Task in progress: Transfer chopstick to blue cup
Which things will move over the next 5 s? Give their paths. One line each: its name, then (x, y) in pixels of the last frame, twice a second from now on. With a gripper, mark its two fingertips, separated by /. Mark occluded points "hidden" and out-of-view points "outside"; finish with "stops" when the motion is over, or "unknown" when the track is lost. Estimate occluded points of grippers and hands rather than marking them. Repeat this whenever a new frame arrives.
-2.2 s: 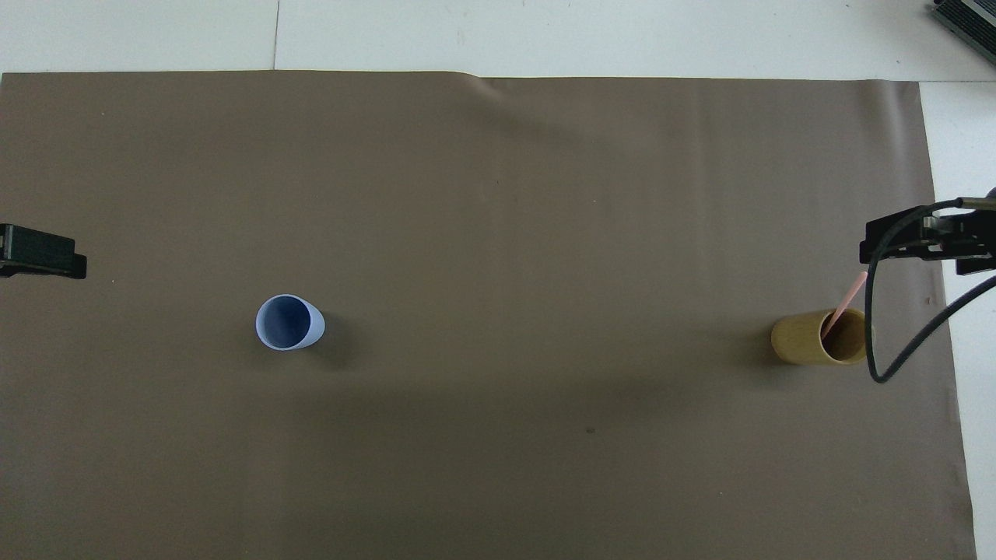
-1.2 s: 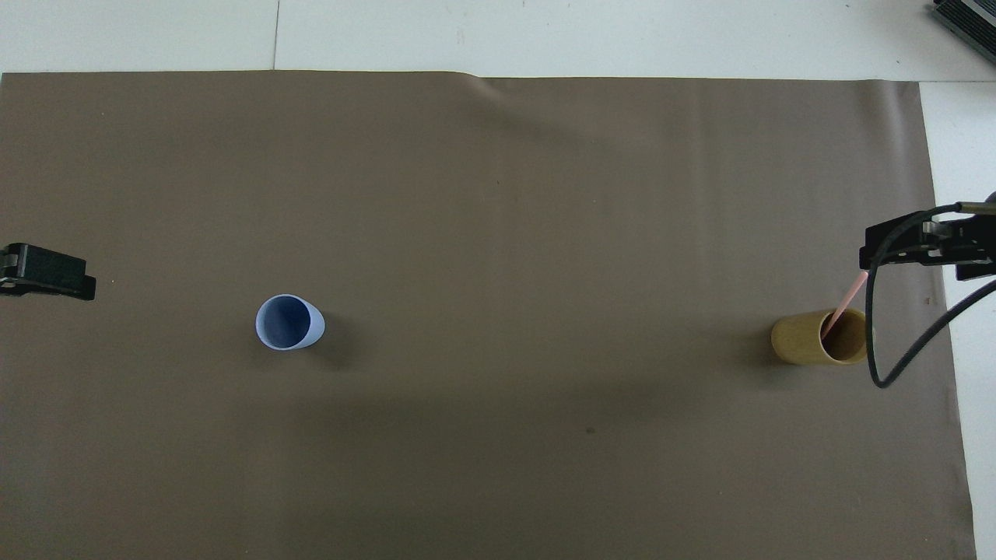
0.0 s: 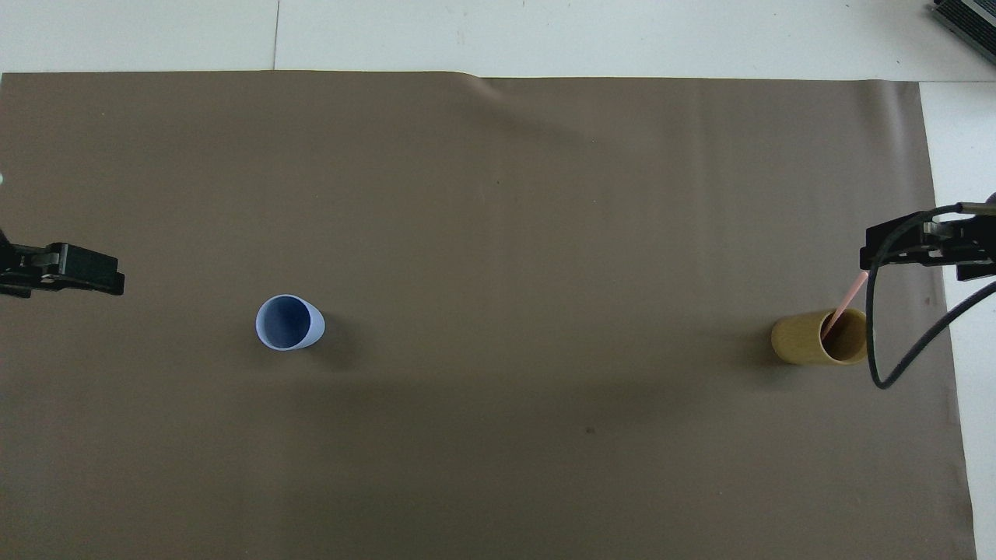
blue cup: (289, 322) (289, 322) (289, 322) (289, 322) (289, 322) (286, 316) (311, 296) (405, 286) (496, 303) (540, 319) (538, 319)
robot's left gripper: (113, 283)/(24, 286) (177, 288)/(98, 290) (246, 299)/(179, 303) (282, 320)/(221, 324) (286, 316)/(232, 319) (264, 317)/(257, 317) (270, 293)/(266, 293) (381, 286)/(377, 287) (477, 297)/(473, 298) (513, 323)/(509, 324) (518, 313)/(489, 319)

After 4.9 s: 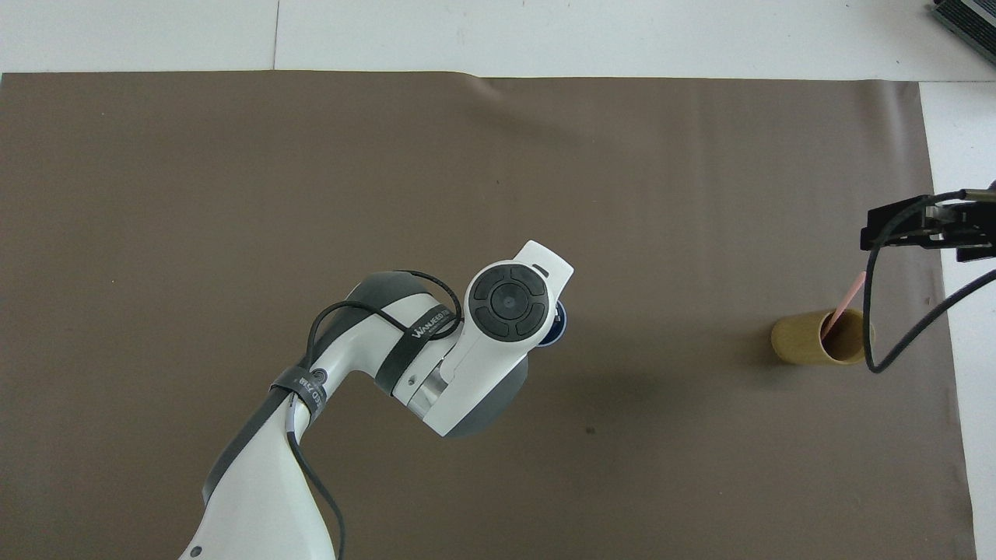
pink chopstick: (842, 308) (842, 308) (842, 308) (842, 308) (842, 321) (858, 324) (861, 312) (711, 273) (570, 311) hidden hidden
robot's left gripper: (516, 320)/(501, 323) (508, 296)/(445, 311) (372, 272)/(298, 287) (224, 258)/(147, 267) (98, 272)/(12, 271) (54, 281)/outside (62, 293)/outside (63, 301)/outside (67, 302)/outside (59, 302)/outside (59, 302)/outside
robot's right gripper: (959, 250)/(868, 239) (954, 238)/(866, 236) (926, 230)/(859, 241) (879, 269)/(834, 278) (869, 286)/(863, 288) (903, 282)/(896, 284) (899, 280)/(891, 283) (725, 249)/(718, 253) (582, 271)/(576, 276) (532, 291)/(527, 296) (546, 300)/(527, 320)

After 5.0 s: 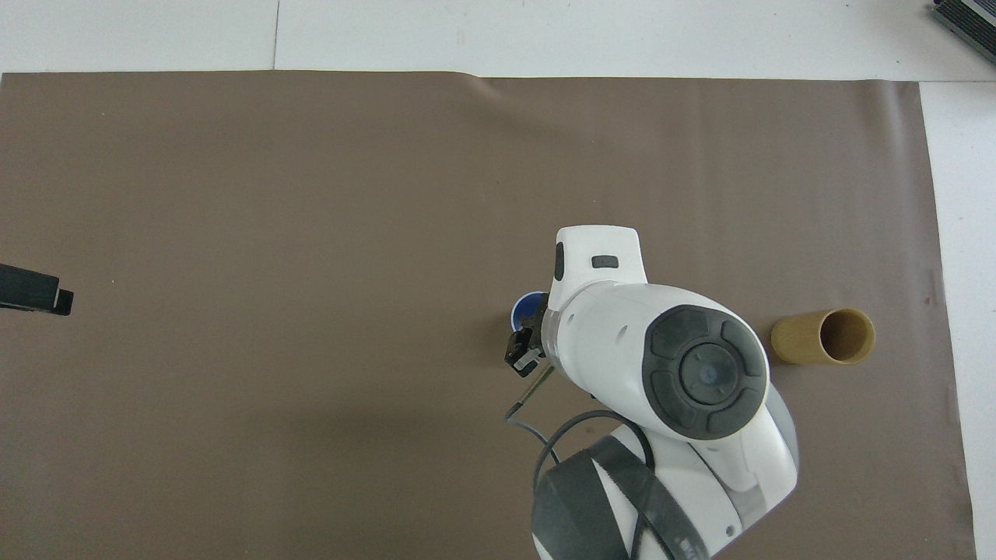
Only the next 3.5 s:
robot's right gripper: (547, 300)/(527, 320) (576, 274)/(523, 328) (671, 228)/(605, 276) (744, 220)/(669, 249) (837, 273)/(749, 275) (898, 296)/(808, 283) (905, 271)/(815, 258) (912, 263)/(824, 253)

